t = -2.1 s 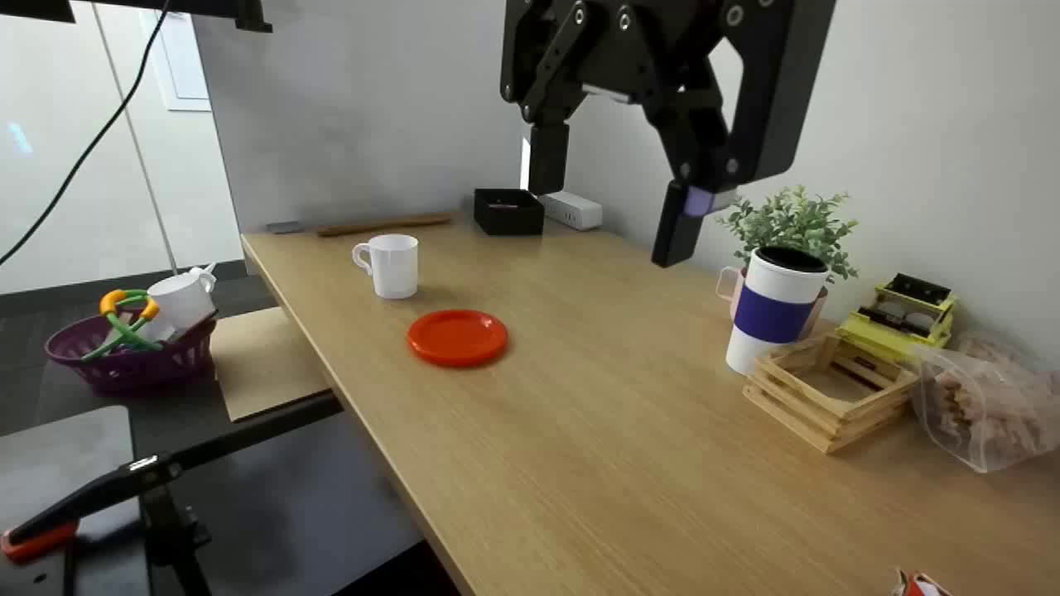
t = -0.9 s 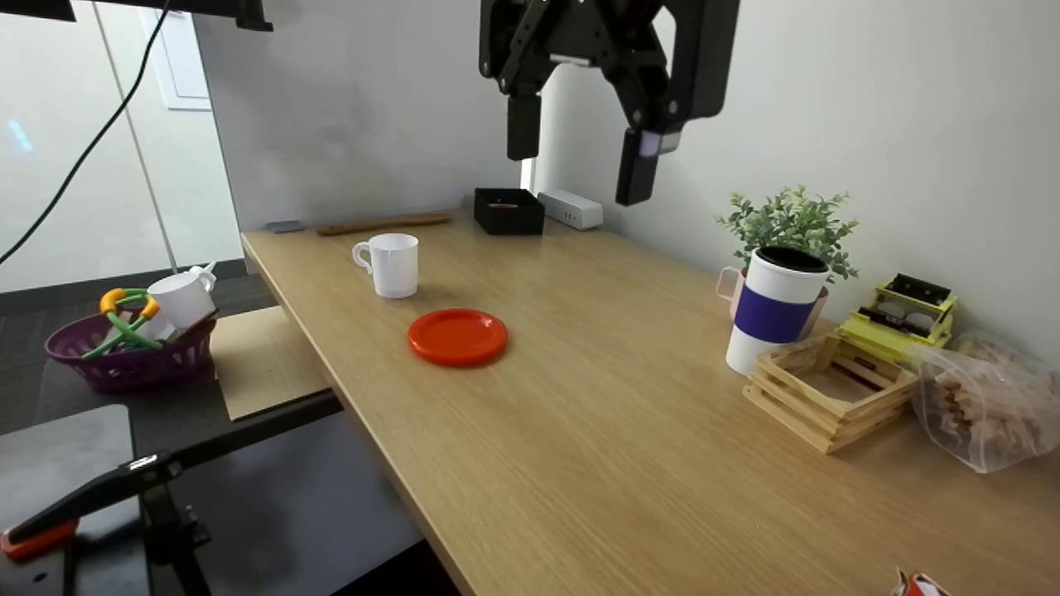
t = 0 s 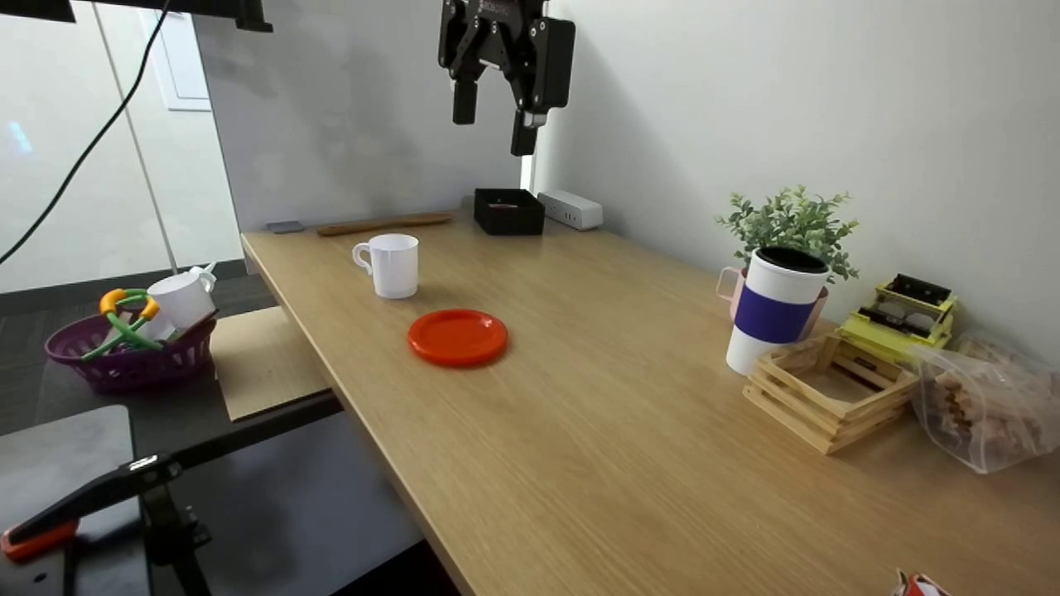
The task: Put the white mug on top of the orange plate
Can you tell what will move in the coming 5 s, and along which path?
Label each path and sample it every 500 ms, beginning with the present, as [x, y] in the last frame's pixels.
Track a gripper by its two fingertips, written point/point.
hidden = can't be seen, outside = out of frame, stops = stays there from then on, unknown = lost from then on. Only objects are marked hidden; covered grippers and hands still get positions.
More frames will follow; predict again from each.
gripper: [523, 153]/[467, 125] [520, 165]/[467, 137] [493, 170]/[445, 145] [475, 186]/[430, 165] [468, 211]/[424, 193] [468, 211]/[424, 193] [458, 214]/[415, 193] [445, 228]/[403, 206] [442, 236]/[404, 216] [428, 237]/[393, 219] [417, 239]/[384, 222]

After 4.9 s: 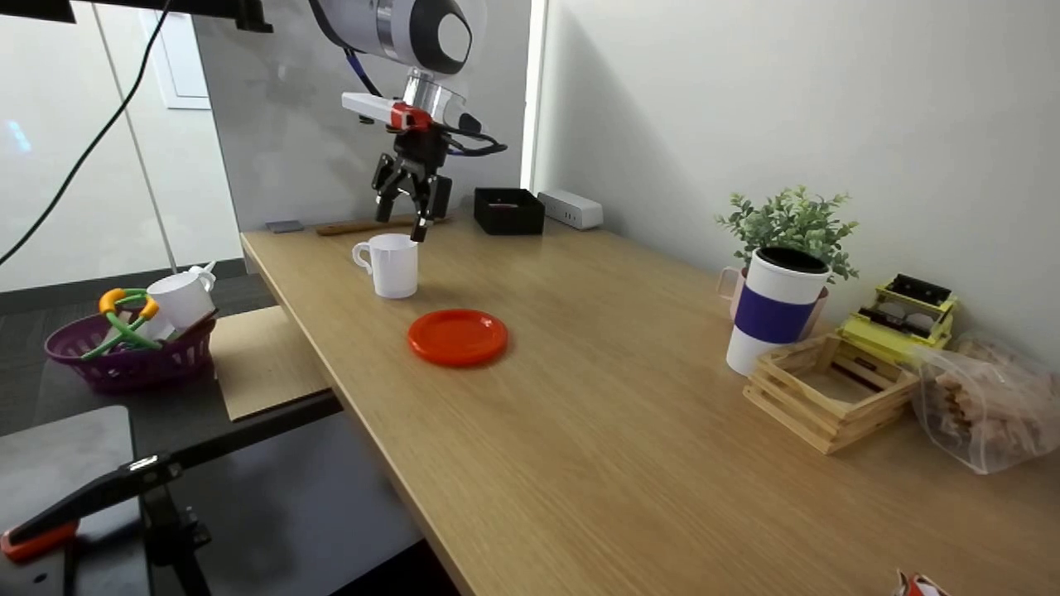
white mug: [391, 265] [391, 265] [391, 265] [392, 265] [397, 265] [404, 263] [404, 260] [395, 255] [384, 247] [383, 238] [399, 232]
gripper: [417, 240]/[384, 222] [417, 239]/[384, 222] [415, 239]/[382, 220] [408, 234]/[375, 216] [415, 242]/[382, 223] [410, 245]/[376, 226] [395, 244]/[375, 233] [385, 238]/[384, 237] [376, 228]/[375, 228] [371, 223]/[370, 223] [390, 210]/[390, 210]

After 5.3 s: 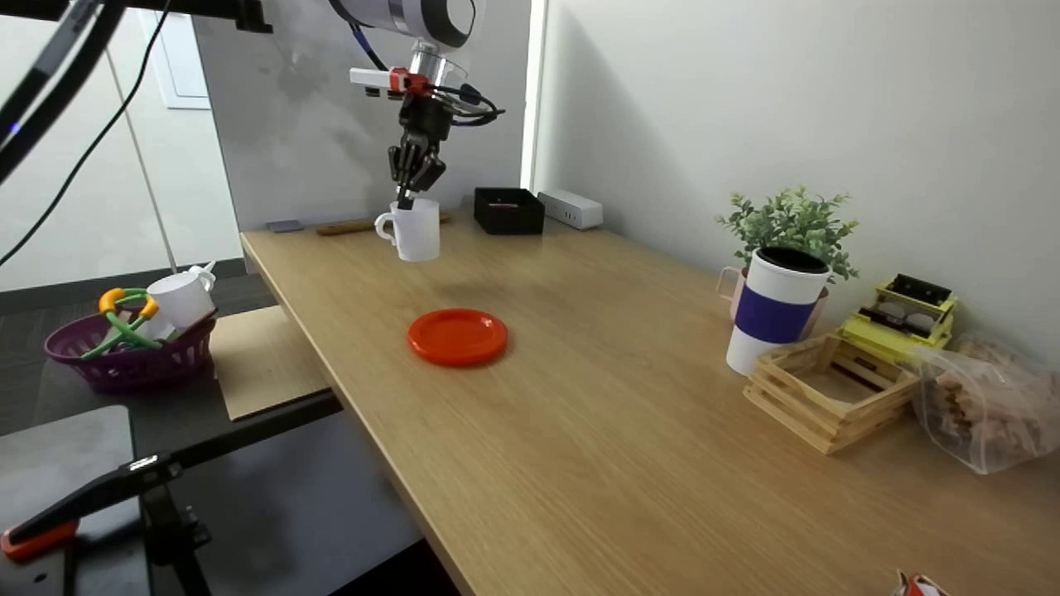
white mug: [412, 230] [429, 250] [417, 251] [400, 241] [411, 251] [422, 262] [423, 268] [423, 269] [433, 272] [442, 272] [445, 274]
gripper: [404, 212]/[404, 212] [429, 234]/[429, 234] [407, 231]/[407, 230] [394, 219]/[393, 218] [408, 224]/[408, 224] [420, 243]/[419, 242] [420, 246]/[420, 245] [419, 247]/[419, 246] [431, 249]/[431, 249] [444, 251]/[443, 251] [441, 250]/[441, 249]

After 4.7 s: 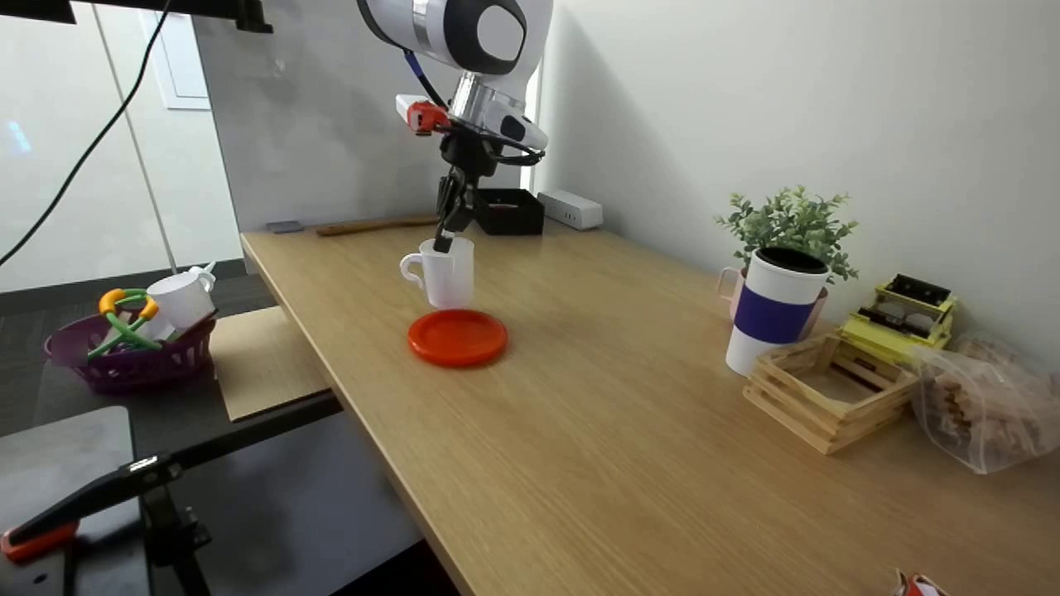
white mug: [444, 272] [446, 276] [445, 283] [432, 286] [422, 286] [429, 289] [445, 292] [457, 289] [463, 287] [454, 289] [446, 291]
gripper: [442, 250]/[442, 249] [444, 251]/[444, 251] [452, 259]/[452, 258] [436, 262]/[437, 261] [427, 259]/[427, 259] [437, 264]/[437, 263] [450, 262]/[450, 261] [461, 258]/[461, 257] [468, 263]/[468, 263] [453, 265]/[453, 264] [450, 266]/[451, 265]

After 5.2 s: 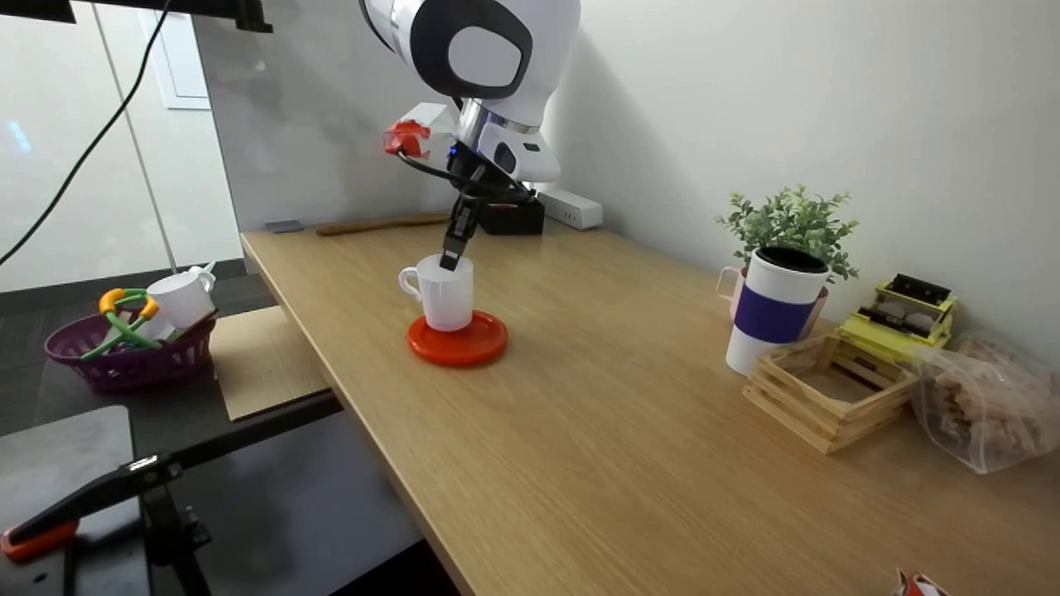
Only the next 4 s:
gripper: [449, 267]/[449, 266] [449, 269]/[450, 268] [454, 272]/[454, 271] [458, 279]/[464, 268] [444, 274]/[459, 247] [426, 244]/[445, 215] stops

